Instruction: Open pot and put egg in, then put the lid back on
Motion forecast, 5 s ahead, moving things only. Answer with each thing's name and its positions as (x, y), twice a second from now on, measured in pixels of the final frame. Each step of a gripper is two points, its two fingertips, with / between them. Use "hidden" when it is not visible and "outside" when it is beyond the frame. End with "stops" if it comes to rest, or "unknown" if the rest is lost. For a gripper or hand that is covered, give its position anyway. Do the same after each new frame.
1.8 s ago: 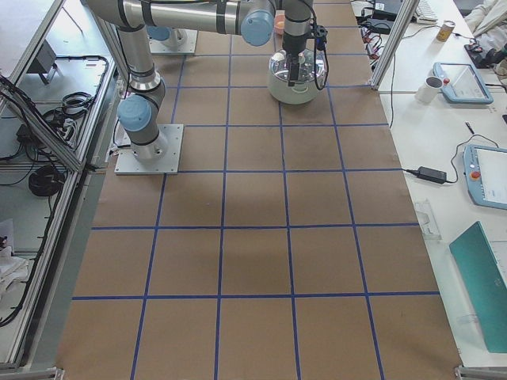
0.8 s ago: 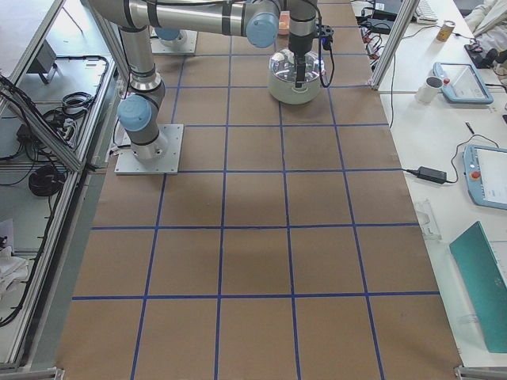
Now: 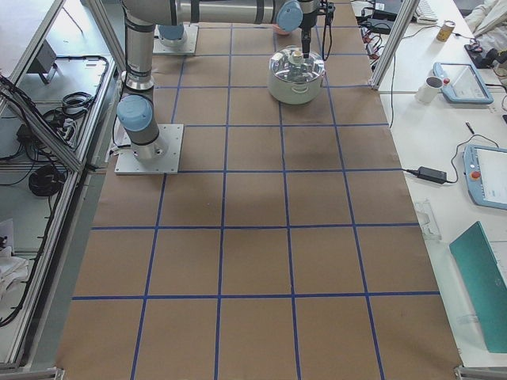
glass pot lid: (296, 65) (296, 65) (296, 65) (296, 65) (296, 65) (296, 65) (296, 65) (296, 63) (295, 60) (294, 65) (294, 76)
robot's left gripper: outside/(293, 6) (289, 12)/(291, 22) (287, 14)/(289, 24) (284, 13)/(287, 22) (283, 16)/(286, 25) (282, 18)/(284, 27) (282, 20)/(283, 27) (282, 22)/(283, 28) (282, 23)/(283, 28) (283, 23)/(283, 27) (285, 12)/(285, 16)
robot's right gripper: (307, 42)/(306, 58) (307, 44)/(305, 59) (304, 49)/(302, 63) (303, 53)/(301, 67) (302, 53)/(301, 66) (302, 52)/(300, 65) (300, 54)/(298, 64) (299, 54)/(298, 62) (298, 50)/(297, 58) (297, 51)/(296, 59) (298, 64)/(298, 73)

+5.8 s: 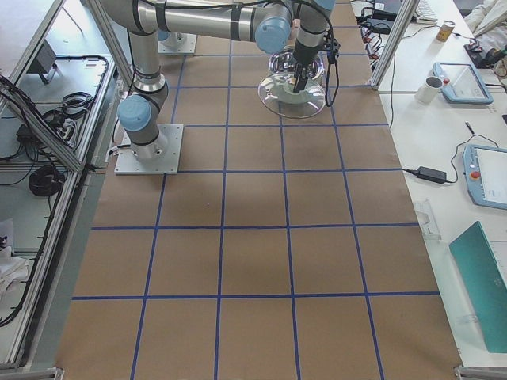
glass pot lid: (292, 94) (291, 95) (290, 96) (290, 97) (289, 97) (289, 97) (289, 91) (290, 78) (291, 66) (291, 63) (291, 59)
robot's left gripper: (290, 20)/(291, 26) (295, 42)/(297, 47) (296, 58)/(298, 63) (295, 60)/(297, 65) (294, 62)/(296, 68) (294, 62)/(296, 69) (295, 49)/(298, 58) (280, 21)/(284, 30) outside/(268, 8) outside outside
robot's right gripper: (296, 83)/(296, 93) (295, 84)/(296, 94) (294, 85)/(295, 95) (293, 86)/(294, 96) (293, 86)/(293, 96) (293, 87)/(293, 96) (293, 86)/(293, 96) (293, 77)/(294, 87) (293, 56)/(294, 65) (296, 45)/(296, 54) (294, 46)/(294, 55)

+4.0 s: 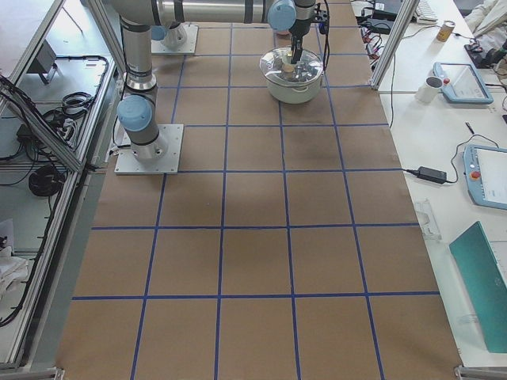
robot's left gripper: outside/(268, 8) outside outside outside outside outside outside outside outside stops
robot's right gripper: (293, 56)/(294, 65) (296, 45)/(296, 54) (294, 46)/(294, 55) (294, 50)/(294, 58) (295, 52)/(296, 60) (296, 53)/(296, 61) (296, 53)/(297, 61) (297, 54)/(297, 62) (298, 54)/(298, 62) (299, 54)/(299, 62) (298, 47)/(297, 63)

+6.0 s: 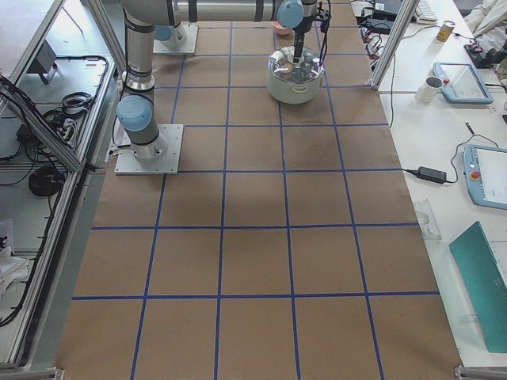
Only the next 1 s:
robot's right gripper: (297, 48)/(296, 62) (296, 62)/(294, 78) (290, 66)/(288, 81)

